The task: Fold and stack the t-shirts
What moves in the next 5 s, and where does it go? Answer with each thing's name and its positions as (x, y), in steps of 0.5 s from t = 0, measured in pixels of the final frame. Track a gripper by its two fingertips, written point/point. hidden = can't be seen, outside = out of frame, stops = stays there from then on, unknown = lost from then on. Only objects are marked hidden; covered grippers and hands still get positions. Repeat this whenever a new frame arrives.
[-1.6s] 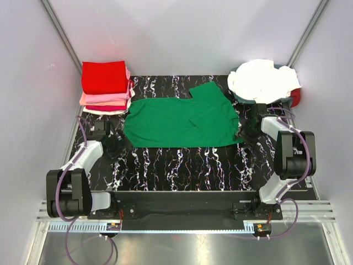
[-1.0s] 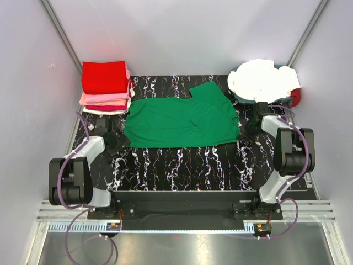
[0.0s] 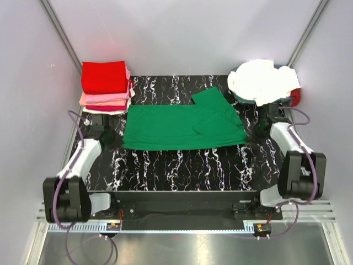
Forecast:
green t-shirt: (186, 124) (188, 139) (190, 150) stops
robot's left gripper: (123, 143)/(123, 143) (118, 165)/(121, 162) (108, 165)/(125, 155) (107, 155)/(125, 148) (109, 153)/(126, 147) (109, 153)/(126, 146) (112, 134)/(127, 126) (121, 134)/(132, 127) (123, 129)/(130, 125) (128, 124)/(128, 124) (126, 122)/(126, 122)
robot's right gripper: (247, 141)/(247, 141) (246, 159)/(248, 162) (242, 131)/(254, 146) (216, 91)/(230, 97) (211, 102)/(222, 104) (216, 105)/(216, 105) (217, 106)/(217, 106) (219, 111)/(219, 111) (218, 112)/(218, 112) (218, 115)/(218, 115) (223, 112)/(223, 112)

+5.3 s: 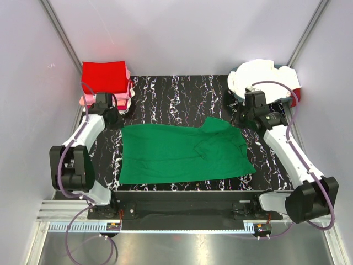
green t-shirt: (188, 153) (188, 160) (186, 162) (186, 162) (186, 162) (186, 162) (186, 162) (186, 162) (186, 162) (174, 146) (181, 141)
robot's left gripper: (123, 126)/(123, 126) (121, 139)/(121, 139) (118, 153)/(123, 150) (118, 150)/(128, 145) (117, 148)/(127, 144) (117, 147)/(127, 143) (117, 147)/(127, 143) (117, 147)/(127, 143) (148, 148)/(157, 147) (151, 154)/(159, 153) (170, 175)/(179, 173)
robot's right gripper: (232, 123)/(232, 123) (240, 137)/(240, 137) (241, 153)/(245, 157) (227, 151)/(235, 157) (216, 142)/(221, 145) (211, 151)/(215, 153) (194, 168)/(198, 170) (213, 150)/(220, 154) (211, 158)/(222, 162) (189, 116)/(198, 121) (175, 97)/(182, 104)

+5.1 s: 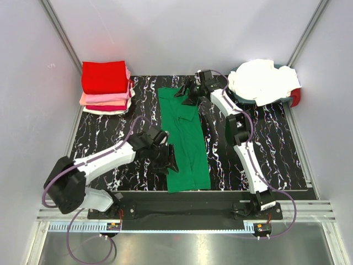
green t-shirt: (185, 140) (186, 136) (187, 135) (187, 134) (187, 134) (186, 134) (187, 136) (187, 136) (187, 133) (187, 125) (187, 123)
robot's left gripper: (169, 173)/(178, 171) (158, 171)/(168, 169) (153, 168)/(165, 167) (154, 179)/(164, 177) (158, 178)/(167, 176) (159, 181)/(168, 178) (160, 182)/(169, 179) (171, 185)/(173, 185) (172, 181)/(172, 181) (167, 149)/(167, 149) (168, 133)/(168, 133)
robot's right gripper: (175, 97)/(183, 104) (181, 92)/(190, 99) (190, 87)/(200, 96) (204, 175)/(216, 180) (205, 178)/(215, 182) (202, 182)/(203, 182) (205, 181)/(205, 181) (206, 184)/(206, 184) (209, 182)/(209, 182) (209, 144)/(209, 144) (206, 131)/(206, 131)

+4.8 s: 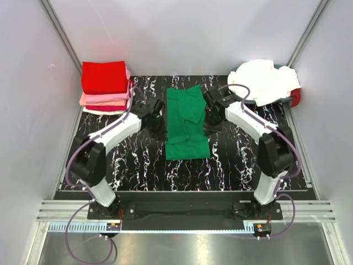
green t-shirt: (187, 124) (187, 121) (187, 121) (187, 121) (187, 121) (187, 121) (187, 121) (187, 121) (187, 121) (184, 133) (186, 143)
robot's left gripper: (167, 140)/(167, 140) (168, 128)/(168, 128) (163, 121)/(172, 118) (158, 124)/(166, 122) (170, 127)/(178, 125) (161, 108)/(171, 105) (155, 150)/(168, 146) (160, 156)/(173, 151) (167, 153)/(171, 151) (171, 163)/(171, 163) (163, 169)/(163, 169)
robot's right gripper: (206, 135)/(206, 135) (205, 125)/(205, 125) (201, 113)/(211, 116) (209, 124)/(212, 125) (200, 123)/(201, 123) (200, 105)/(207, 109) (206, 143)/(218, 150) (205, 148)/(214, 153) (207, 150)/(207, 150) (209, 154)/(209, 154) (213, 164)/(213, 164)

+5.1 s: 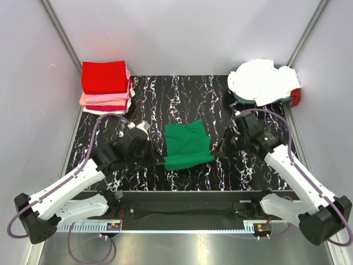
green t-shirt: (188, 145) (188, 145) (189, 141) (190, 135) (190, 130) (191, 125) stops
robot's left gripper: (164, 161)/(164, 161) (163, 144)/(163, 144) (164, 131)/(164, 131) (164, 125)/(164, 125) (166, 118)/(166, 118) (160, 107)/(169, 102) (176, 109)/(183, 107) (182, 131)/(187, 129) (172, 137)/(182, 134) (154, 112)/(167, 108) (162, 119)/(172, 115)
robot's right gripper: (212, 154)/(212, 154) (210, 137)/(210, 137) (208, 122)/(208, 122) (205, 115)/(205, 115) (204, 113)/(204, 113) (206, 92)/(216, 100) (196, 106)/(199, 108) (197, 107)/(199, 109) (199, 102)/(203, 107) (204, 112)/(211, 117) (207, 148)/(215, 152)

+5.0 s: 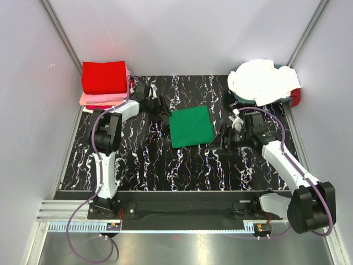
green t-shirt: (191, 127) (191, 127) (194, 128) (177, 124) (165, 120) (152, 114) (133, 95) (125, 85) (120, 75) (116, 70) (113, 71)
robot's left gripper: (162, 119)/(172, 115) (166, 118)/(172, 115) (176, 119)/(176, 119) (161, 114)/(161, 114) (149, 104)/(149, 104) (141, 97)/(141, 97) (130, 78)/(130, 78) (119, 67)/(119, 67) (111, 56)/(111, 56) (104, 51)/(104, 51) (99, 51)/(99, 51)
robot's right gripper: (207, 148)/(215, 152) (208, 150)/(216, 154) (208, 152)/(216, 156) (208, 158)/(215, 163) (206, 152)/(213, 156) (206, 152)/(212, 157) (205, 153)/(212, 158) (205, 155)/(211, 160) stops

